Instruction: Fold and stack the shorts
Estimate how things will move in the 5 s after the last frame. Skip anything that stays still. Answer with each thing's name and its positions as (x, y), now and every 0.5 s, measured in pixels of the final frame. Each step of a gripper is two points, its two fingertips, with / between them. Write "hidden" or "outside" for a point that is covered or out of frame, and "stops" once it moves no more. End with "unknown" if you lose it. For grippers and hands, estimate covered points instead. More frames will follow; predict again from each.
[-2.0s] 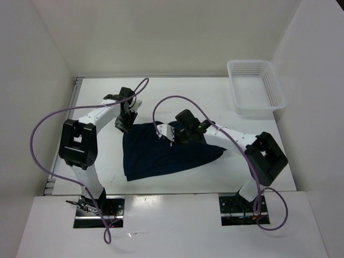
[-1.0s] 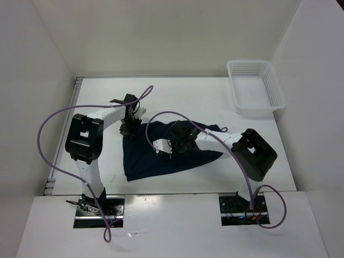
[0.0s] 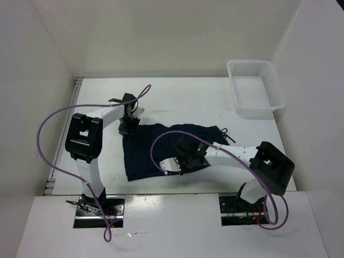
navy blue shorts: (166, 149) (165, 149) (165, 148) (165, 148) (166, 150) (165, 150) (163, 147) (164, 144) (165, 137) (161, 118) (161, 118)
robot's left gripper: (128, 139)/(131, 140) (124, 137)/(130, 138) (121, 130)/(129, 132) (118, 139)/(128, 141) (126, 141)/(127, 141) (129, 138)/(129, 138) (126, 133)/(126, 133) (126, 134)/(126, 134) (125, 132)/(125, 132) (117, 112)/(125, 112) (121, 128)/(130, 130)
robot's right gripper: (185, 168)/(185, 168) (180, 162)/(179, 159) (190, 109)/(201, 101) (206, 121)/(217, 116) (206, 134)/(214, 128) (205, 124)/(205, 124) (200, 128)/(209, 121) (212, 150)/(219, 142) (209, 125)/(211, 123) (202, 105)/(213, 99) (172, 123)/(174, 117)

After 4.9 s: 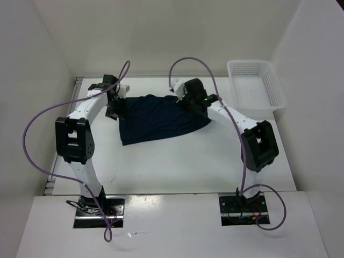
robot's left gripper: (117, 120)/(127, 121) (121, 137)/(130, 138) (123, 138)/(129, 139) (123, 139)/(125, 139) (124, 138)/(124, 138) (124, 137)/(124, 137) (124, 137)/(124, 137) (124, 137)/(124, 137) (124, 138)/(124, 138) (122, 138)/(122, 138) (123, 140)/(123, 140)
robot's right gripper: (186, 109)/(192, 101) (173, 131)/(175, 127) (174, 131)/(174, 131) (175, 132)/(176, 129) (175, 132)/(176, 128) (176, 126)/(176, 126) (174, 130)/(175, 127) (176, 128)/(177, 126) (175, 129)/(175, 129) (177, 128)/(177, 128) (181, 133)/(181, 133)

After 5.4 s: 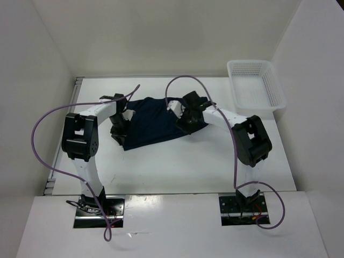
navy blue shorts: (162, 120) (162, 120) (161, 120) (162, 120) (176, 115) (203, 110) (192, 116) (189, 116) (187, 117) stops
robot's left gripper: (121, 144)/(125, 145) (120, 138)/(127, 139) (139, 117)/(146, 119) (144, 122)/(151, 124) (144, 118)/(154, 121) (151, 115)/(161, 119) (168, 116)/(174, 118) (162, 113)/(169, 115) (141, 106)/(150, 108) (165, 105)/(175, 109) (162, 102)/(172, 107)
robot's right gripper: (184, 132)/(189, 122) (204, 110)/(217, 109) (206, 115)/(214, 116) (207, 115)/(210, 116) (216, 101)/(219, 101) (235, 90)/(239, 90) (197, 101)/(200, 99) (182, 111)/(184, 108) (161, 120)/(167, 113) (197, 119)/(202, 114) (201, 124)/(203, 120)

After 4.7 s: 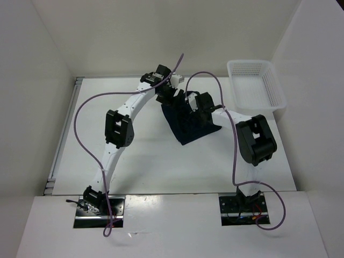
navy blue shorts: (189, 118) (186, 120) (184, 123) (181, 122) (173, 120) (167, 119) stops
robot's left gripper: (168, 105)/(178, 110) (164, 98)/(174, 103) (164, 116)/(172, 120) (159, 119)/(166, 122) (149, 118)/(156, 121) (139, 118)/(148, 121) (134, 108)/(148, 112) (141, 122)/(154, 127) (144, 132)/(148, 133) (143, 135)/(143, 135) (139, 134)/(145, 136)
robot's right gripper: (201, 122)/(206, 118) (199, 125)/(201, 122) (190, 132)/(192, 130) (195, 138)/(196, 136) (189, 118)/(192, 115) (194, 105)/(198, 101) (189, 95)/(197, 91) (177, 101)/(185, 99) (180, 99)/(182, 99) (183, 95)/(183, 95) (181, 95)/(190, 96)

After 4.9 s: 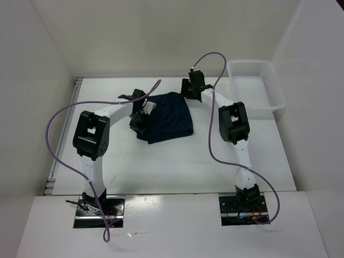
navy blue shorts: (166, 118) (166, 118) (166, 118) (164, 118) (164, 118) (164, 118) (164, 118) (160, 119) stops
robot's left gripper: (140, 134)/(144, 135) (133, 126)/(142, 129) (116, 115)/(128, 117) (110, 114)/(123, 115) (116, 114)/(128, 115) (145, 115)/(156, 119) (150, 120)/(150, 120) (142, 120)/(142, 120) (138, 121)/(143, 122) (131, 105)/(144, 108) (69, 115)/(85, 111)
robot's right gripper: (181, 95)/(189, 97) (186, 86)/(198, 85) (199, 124)/(201, 123) (187, 134)/(188, 133) (189, 139)/(190, 138) (189, 139)/(195, 134) (188, 134)/(190, 132) (187, 135)/(187, 135) (178, 147)/(186, 138) (198, 116)/(211, 107) (237, 108)/(254, 105)

